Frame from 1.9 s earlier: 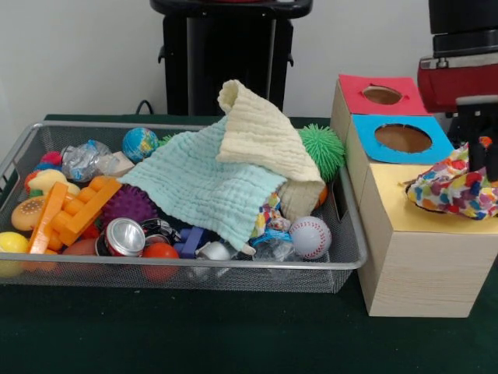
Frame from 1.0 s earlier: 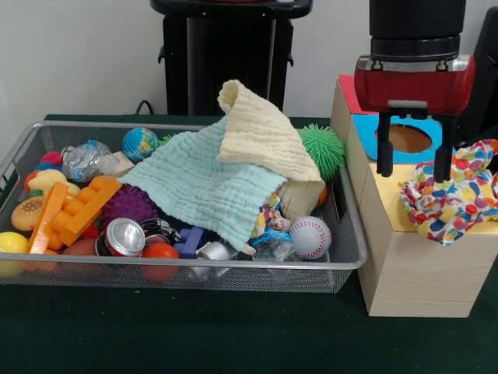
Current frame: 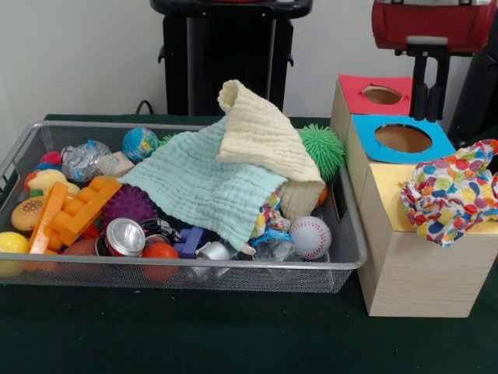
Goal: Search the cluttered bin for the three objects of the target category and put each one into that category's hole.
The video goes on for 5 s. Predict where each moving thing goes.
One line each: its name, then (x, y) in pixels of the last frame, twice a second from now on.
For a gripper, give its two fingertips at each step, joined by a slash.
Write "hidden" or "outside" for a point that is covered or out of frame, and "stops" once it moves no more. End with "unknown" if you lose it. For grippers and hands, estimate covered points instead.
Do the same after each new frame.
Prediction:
crumpled multicolored dotted paper: (452, 192) (452, 192) (452, 192) (452, 192) (450, 189) (444, 184) (448, 190) (453, 194) (452, 182) stops
gripper: (425, 118)/(413, 117) (425, 117)/(425, 117) (450, 140)/(450, 140) (448, 167)/(448, 167) (418, 176)/(418, 176) (403, 182)/(403, 182) (406, 195)/(406, 195) (414, 201)/(414, 201) (420, 200)/(420, 200) (420, 203)/(420, 203) (414, 206)/(414, 206)

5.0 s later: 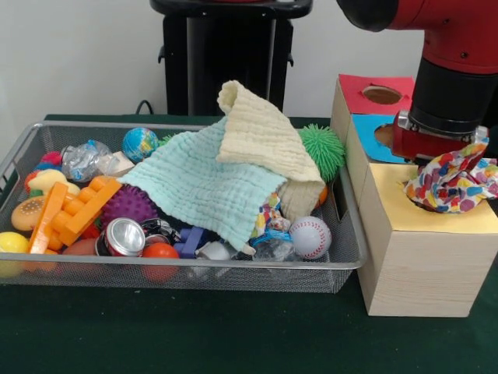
gripper: (414, 206)/(414, 206) (413, 203)/(413, 203) (412, 180)/(412, 180) (412, 157)/(412, 157) (418, 146)/(418, 146) (403, 96)/(403, 96) (428, 104)/(428, 104) (479, 147)/(479, 147) (469, 186)/(469, 186) (455, 215)/(455, 215) (448, 231)/(448, 231)

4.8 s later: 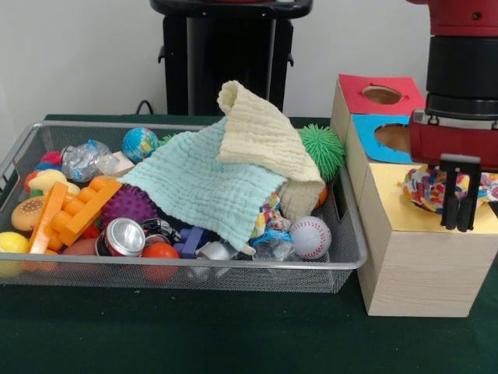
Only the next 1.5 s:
crumpled multicolored dotted paper: (450, 184) (446, 183) (441, 179) (438, 171)
gripper: (450, 227)/(450, 227) (443, 235)/(443, 235) (427, 221)/(427, 221) (422, 188)/(422, 188)

